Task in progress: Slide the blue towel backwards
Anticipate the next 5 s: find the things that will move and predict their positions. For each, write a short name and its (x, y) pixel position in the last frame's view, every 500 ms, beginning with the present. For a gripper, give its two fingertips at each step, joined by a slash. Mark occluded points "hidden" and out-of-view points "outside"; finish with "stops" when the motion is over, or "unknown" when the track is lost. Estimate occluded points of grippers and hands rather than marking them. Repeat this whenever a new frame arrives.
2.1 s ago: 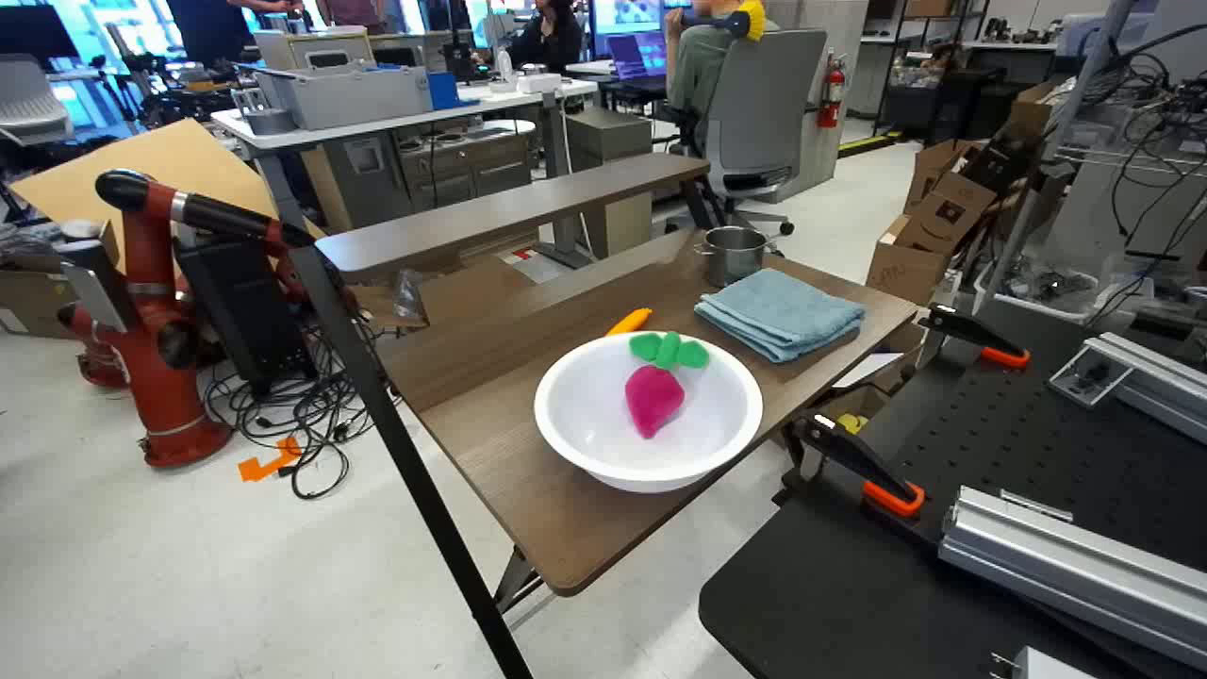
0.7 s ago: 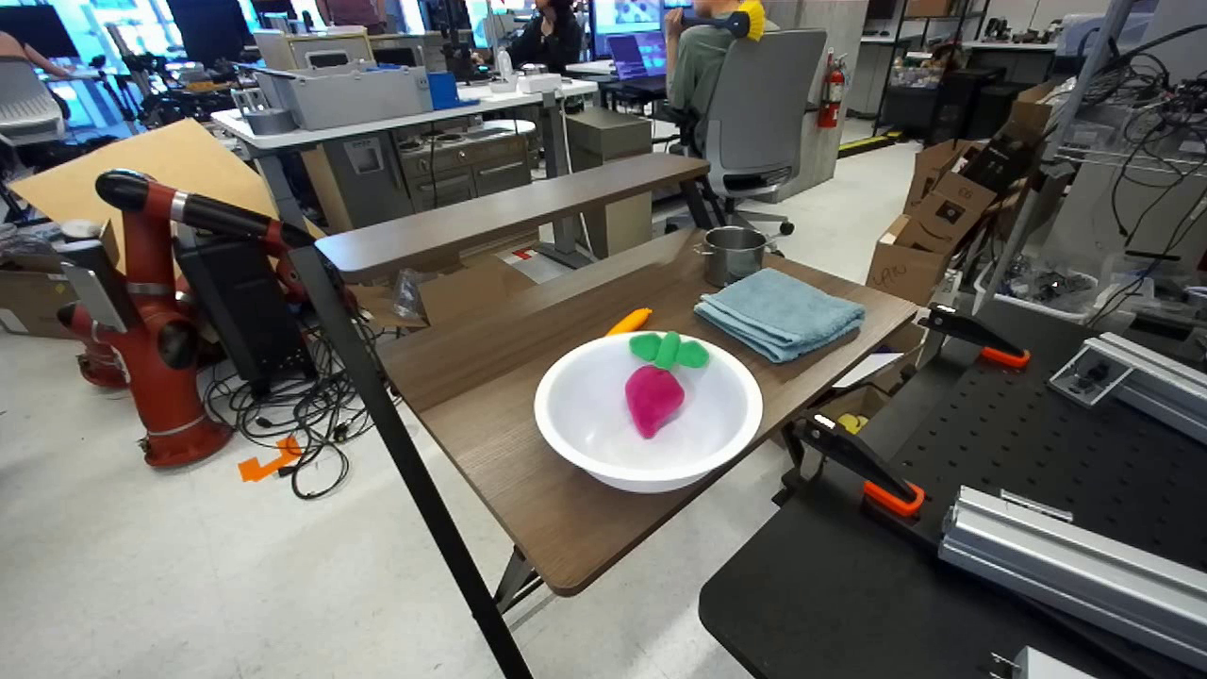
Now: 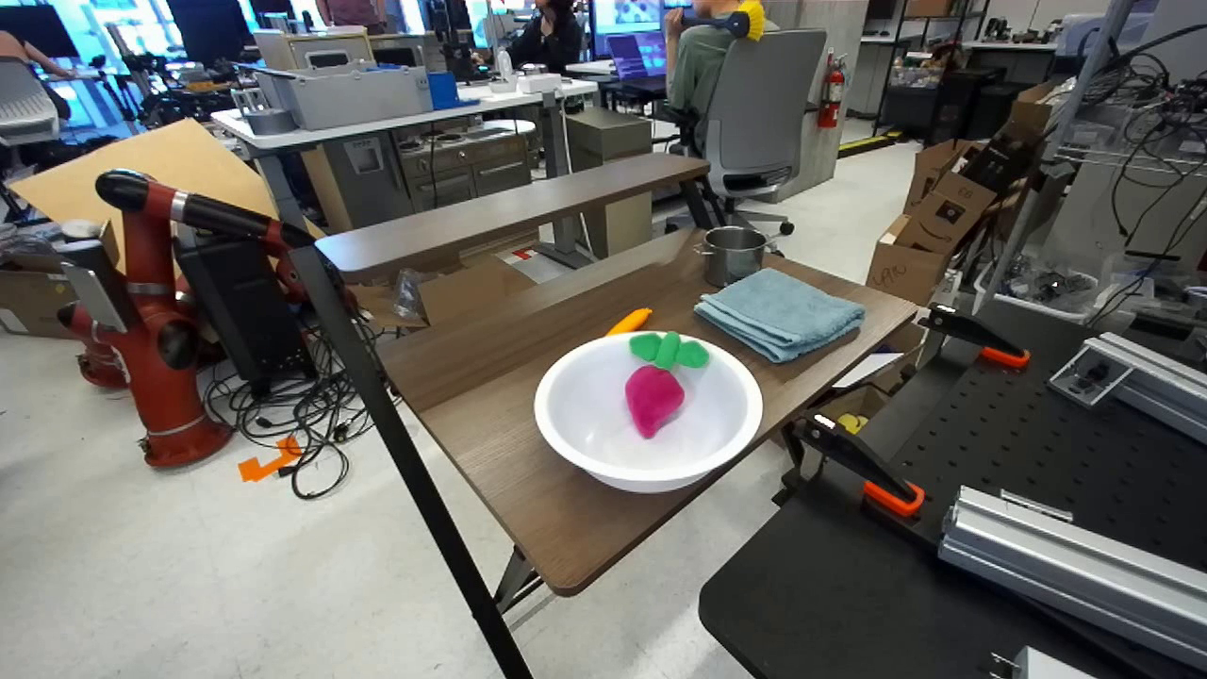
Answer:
gripper: outside outside outside outside outside/(826, 10) (904, 59)/(837, 81) (910, 124)/(853, 146) (901, 171)/(848, 194) (898, 175)/(845, 198) (850, 228)/(799, 252) (823, 277)/(775, 300)

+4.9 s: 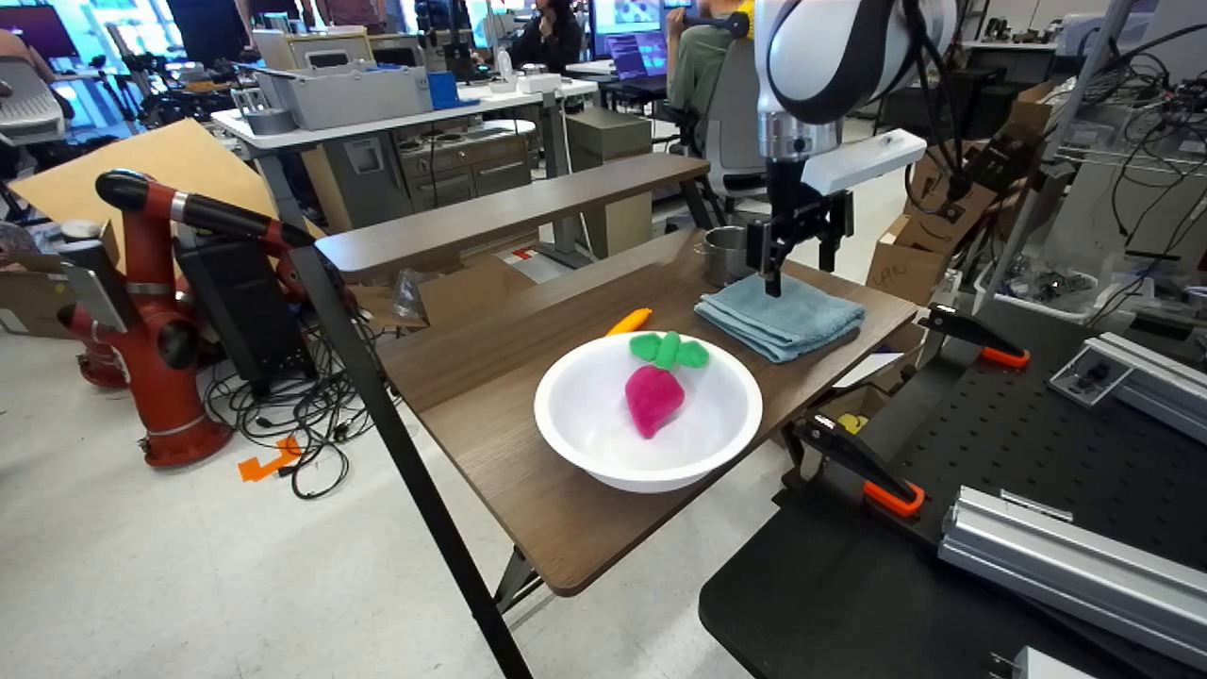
blue folded towel: (779, 313) (779, 315) (768, 313) (738, 313) (706, 312) (674, 311) (666, 310) (660, 308) (655, 307) (651, 303) (647, 300)
small steel pot: (732, 255) (732, 255) (725, 253) (710, 250) stops
orange toy carrot: (624, 326) (624, 326) (624, 326) (624, 326) (615, 329) (602, 332) stops
gripper: (825, 270)/(777, 294) (822, 289)/(772, 310) (802, 304)/(753, 322) (771, 303)/(723, 322) (741, 305)/(693, 325) (706, 301)/(659, 323) (678, 283)/(630, 304) (673, 291)/(626, 312) (669, 282)/(622, 304) (664, 280)/(618, 302) (653, 266)/(606, 286)

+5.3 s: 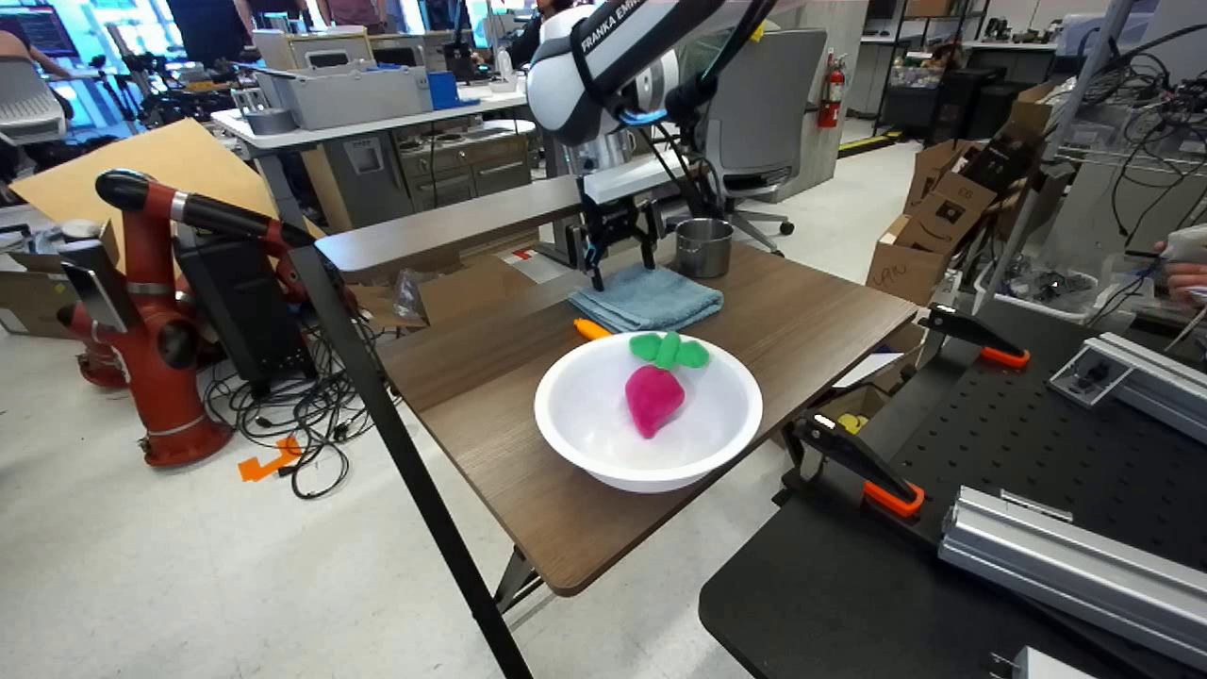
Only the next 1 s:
gripper: (649, 268)/(603, 288) (640, 256)/(593, 275) (630, 229)/(584, 249)

